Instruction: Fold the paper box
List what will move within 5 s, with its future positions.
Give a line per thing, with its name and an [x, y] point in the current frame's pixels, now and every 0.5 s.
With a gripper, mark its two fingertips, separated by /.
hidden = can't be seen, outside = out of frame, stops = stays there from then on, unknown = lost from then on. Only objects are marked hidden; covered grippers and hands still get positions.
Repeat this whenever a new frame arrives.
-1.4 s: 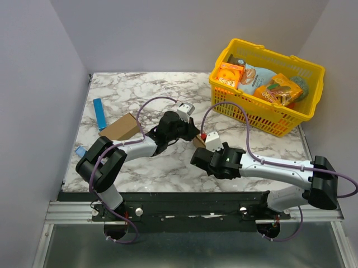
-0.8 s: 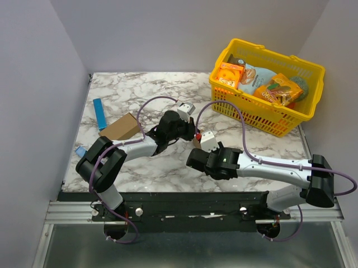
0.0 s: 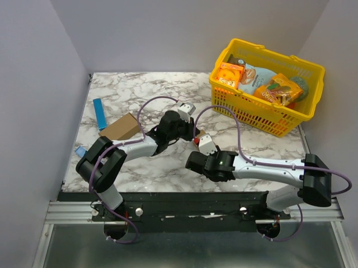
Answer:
brown cardboard box: [210, 150] [210, 151] [210, 153] [211, 154] [209, 154] [209, 154] [209, 154] [209, 154] [209, 154] [207, 145] [197, 129]
robot's left gripper: [198, 130]/[199, 131] [197, 130]/[199, 131] [198, 131]/[199, 131] [194, 130]/[201, 133] [190, 130]/[197, 132] [189, 130]/[194, 131] [191, 132]/[193, 132] [192, 133]/[194, 134] [190, 133]/[195, 134] [164, 114]/[179, 115] [135, 115]/[152, 113]
robot's right gripper: [210, 168]/[220, 163] [204, 169]/[221, 162] [203, 152]/[220, 144] [206, 154]/[217, 147] [205, 153]/[215, 147] [205, 153]/[214, 147] [205, 153]/[214, 147] [205, 153]/[214, 147] [205, 153]/[214, 147] [206, 143]/[215, 137] [199, 127]/[206, 122]

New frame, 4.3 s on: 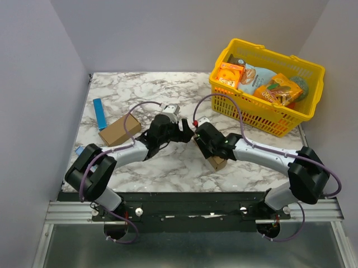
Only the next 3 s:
brown cardboard box: [210, 152] [201, 136] [193, 123] hidden [163, 131] stops
robot's left gripper: [180, 129]/[193, 132] [141, 113]/[157, 111] [129, 117]/[147, 114] [118, 119]/[137, 116] [113, 120]/[132, 117] [128, 110]/[146, 112] [116, 112]/[135, 112]
robot's right gripper: [206, 150]/[215, 145] [203, 132]/[212, 127] [187, 125]/[194, 119] [167, 127]/[173, 120] [155, 137]/[166, 125] [157, 142]/[171, 129] [205, 108]/[223, 104]

